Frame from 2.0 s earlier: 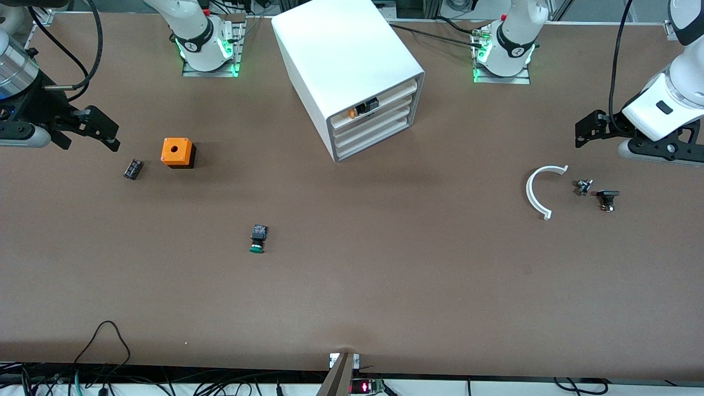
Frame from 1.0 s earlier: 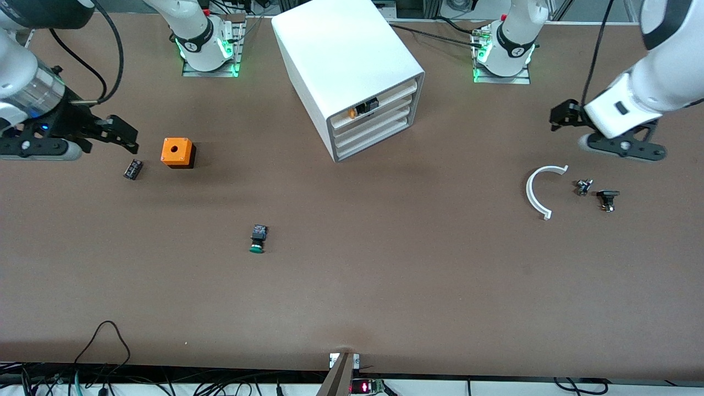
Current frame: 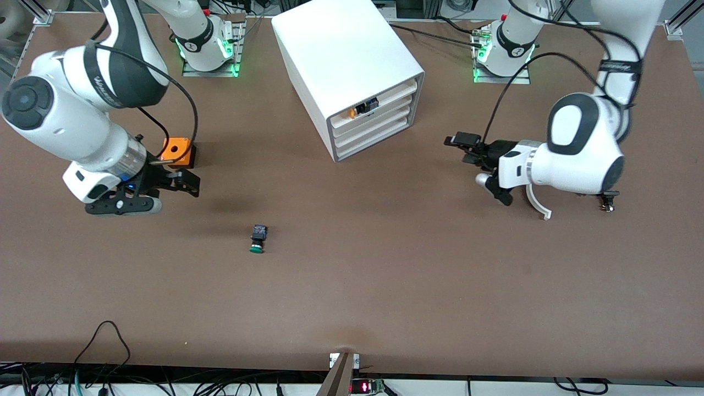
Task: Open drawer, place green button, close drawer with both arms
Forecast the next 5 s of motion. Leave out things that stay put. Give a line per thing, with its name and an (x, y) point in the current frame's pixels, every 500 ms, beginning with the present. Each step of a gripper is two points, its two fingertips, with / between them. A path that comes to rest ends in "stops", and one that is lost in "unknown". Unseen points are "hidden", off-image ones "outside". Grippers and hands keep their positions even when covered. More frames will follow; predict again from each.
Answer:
green push button: (259, 239) (259, 239) (259, 239) (259, 239) (259, 239) (259, 239) (260, 239) (266, 239) (284, 231) (320, 209) (359, 184)
white drawer: (354, 99) (354, 99) (354, 99) (354, 99) (355, 101) (366, 117) (381, 139) (386, 146) stops
robot's left gripper: (446, 141)/(462, 157) (420, 131)/(426, 147) (398, 121)/(400, 132) (388, 117)/(390, 127) (385, 118)/(385, 120) (400, 137)/(400, 139) (414, 156)/(415, 158) (419, 166)/(420, 168) (431, 172)/(438, 184) (467, 177)/(485, 191) (511, 188)/(544, 204)
robot's right gripper: (159, 195)/(195, 194) (189, 214)/(223, 213) (212, 227)/(244, 226) (231, 232)/(261, 232) (238, 234)/(266, 233) (249, 235)/(271, 235) (255, 237)/(267, 237) (256, 238)/(269, 240) (280, 221)/(292, 227) (321, 200)/(332, 208) (366, 171)/(375, 181)

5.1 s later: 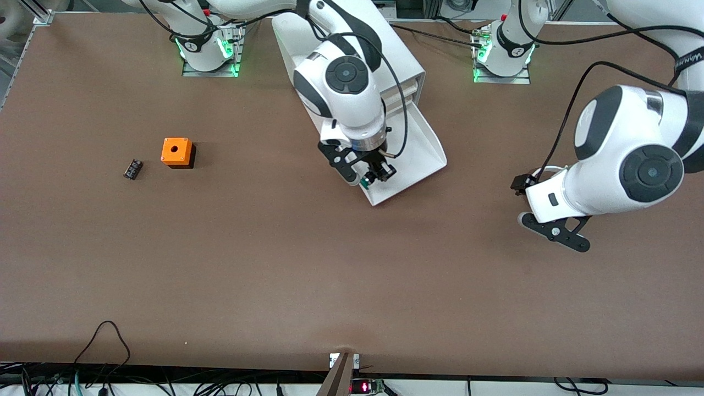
green push button: (370, 176) (380, 177) (391, 178) (395, 180) (396, 183) (396, 183) (396, 183) (394, 181) (385, 167) (370, 145) (363, 134)
white drawer: (388, 151) (388, 151) (388, 151) (388, 151) (388, 151) (388, 151) (388, 151) (387, 149) (377, 135) (363, 113) (356, 102)
robot's left gripper: (520, 192)/(558, 209) (556, 212)/(602, 226) (546, 214)/(592, 223) (544, 214)/(589, 222) (529, 214)/(570, 219) (477, 236)/(509, 228) (423, 217)/(450, 206) (403, 200)/(429, 190) (391, 178)/(418, 170) (379, 154)/(406, 147) (371, 143)/(397, 135)
robot's right gripper: (375, 168)/(384, 178) (393, 168)/(400, 178) (396, 172)/(402, 181) (385, 179)/(399, 201) (362, 182)/(377, 209) (296, 198)/(314, 227) (214, 198)/(243, 220) (125, 185)/(162, 192) (94, 157)/(135, 160) (78, 131)/(122, 134) (79, 125)/(123, 126)

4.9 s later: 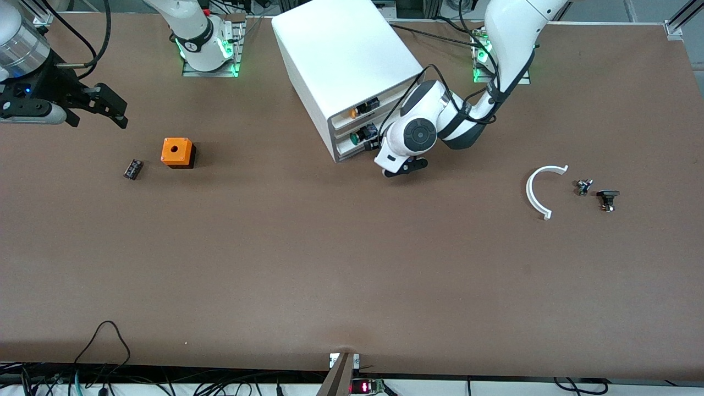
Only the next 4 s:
robot's left gripper: (372, 144)/(398, 136) (368, 139)/(394, 132) (368, 139)/(394, 132) (388, 162)/(417, 155) (434, 176)/(469, 174) (499, 170)/(541, 171) (575, 164)/(620, 167) (563, 143)/(606, 147) (561, 144)/(605, 148)

